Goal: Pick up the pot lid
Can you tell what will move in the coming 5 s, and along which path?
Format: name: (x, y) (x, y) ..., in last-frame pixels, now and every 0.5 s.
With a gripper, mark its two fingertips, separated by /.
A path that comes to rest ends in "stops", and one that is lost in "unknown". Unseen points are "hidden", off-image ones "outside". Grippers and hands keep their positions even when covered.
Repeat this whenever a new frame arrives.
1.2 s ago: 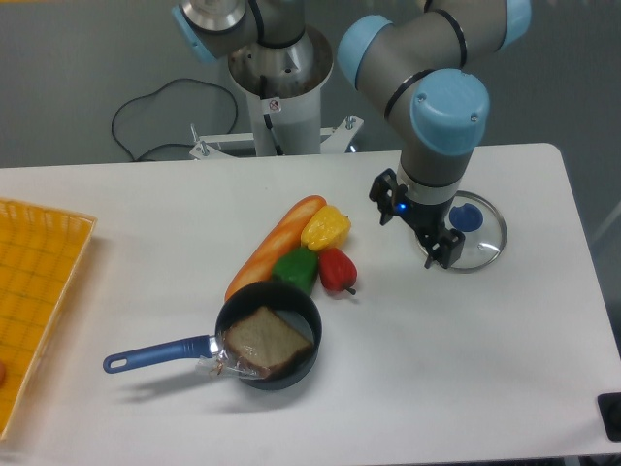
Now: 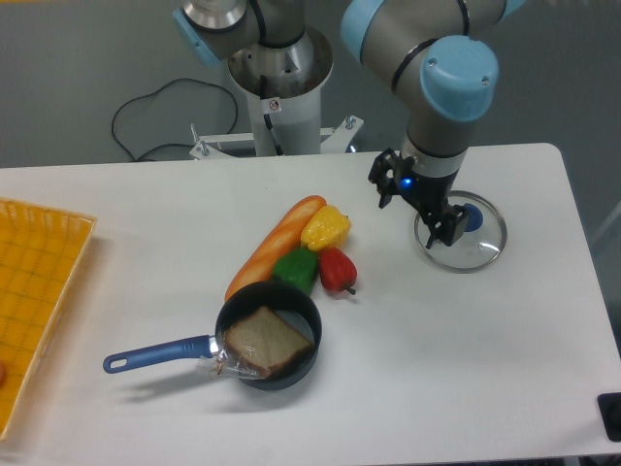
gripper: (427, 243)/(384, 206) (468, 228)/(423, 192) (497, 207)/(447, 183) (512, 201)/(460, 193) (507, 208)/(457, 210) (497, 213)/(449, 215) (491, 214)/(444, 217) (488, 216)/(442, 218) (485, 217)/(439, 219) (482, 218)/(441, 220) (477, 220)/(444, 222)

